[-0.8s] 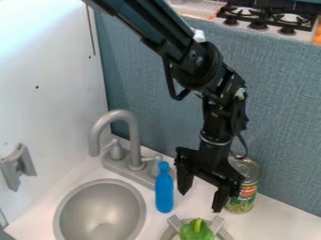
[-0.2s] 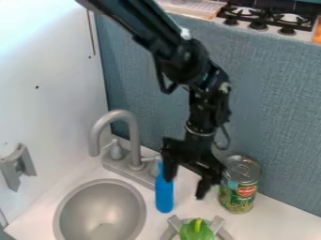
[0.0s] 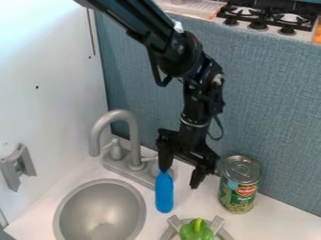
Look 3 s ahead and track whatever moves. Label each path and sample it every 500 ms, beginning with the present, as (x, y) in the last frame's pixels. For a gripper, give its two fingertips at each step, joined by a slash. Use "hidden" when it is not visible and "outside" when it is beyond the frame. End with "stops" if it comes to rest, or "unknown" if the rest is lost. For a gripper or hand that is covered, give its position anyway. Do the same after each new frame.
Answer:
green vegetable can: (240, 184) (240, 184) (240, 184) (240, 184) (243, 185) (249, 187) (260, 192)
black robot gripper: (164, 171)/(194, 188) (157, 152)/(186, 166) (159, 150)/(186, 164) (169, 153)/(195, 168) (182, 157)/(206, 172) (196, 161)/(219, 176) (207, 164)/(230, 180)

